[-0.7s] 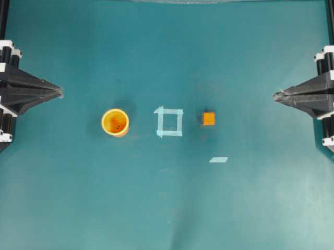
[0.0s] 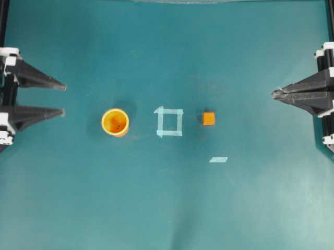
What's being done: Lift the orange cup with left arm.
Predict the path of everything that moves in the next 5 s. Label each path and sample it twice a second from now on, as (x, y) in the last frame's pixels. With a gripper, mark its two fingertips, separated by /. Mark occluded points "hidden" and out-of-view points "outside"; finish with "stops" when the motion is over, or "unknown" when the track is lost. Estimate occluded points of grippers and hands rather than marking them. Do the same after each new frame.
orange cup: (115, 123) (115, 123) (115, 123) (115, 123) (115, 123) (115, 123) (116, 123) (117, 121) (116, 117) (109, 109) (95, 102)
robot's left gripper: (74, 82)/(71, 117) (85, 87)/(83, 127) (98, 99)/(97, 134) (100, 99)/(102, 132) (113, 104)/(115, 135) (126, 108)/(127, 139) (131, 109)/(132, 137) (133, 111)/(134, 137) (135, 106)/(135, 134) (130, 97)/(130, 128) (119, 89)/(118, 123)
robot's right gripper: (290, 97)/(289, 83) (290, 97)/(289, 83) (289, 98)/(288, 84) (287, 98)/(287, 84) (287, 98)/(286, 84) (285, 99)/(284, 85) stops

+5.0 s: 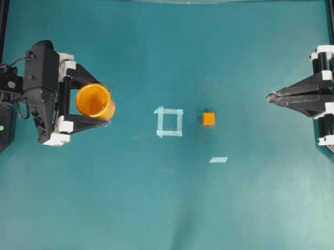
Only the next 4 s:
orange cup: (95, 102) (91, 100) (88, 98) stops
robot's left gripper: (119, 89)/(118, 123) (113, 85)/(113, 120) stops

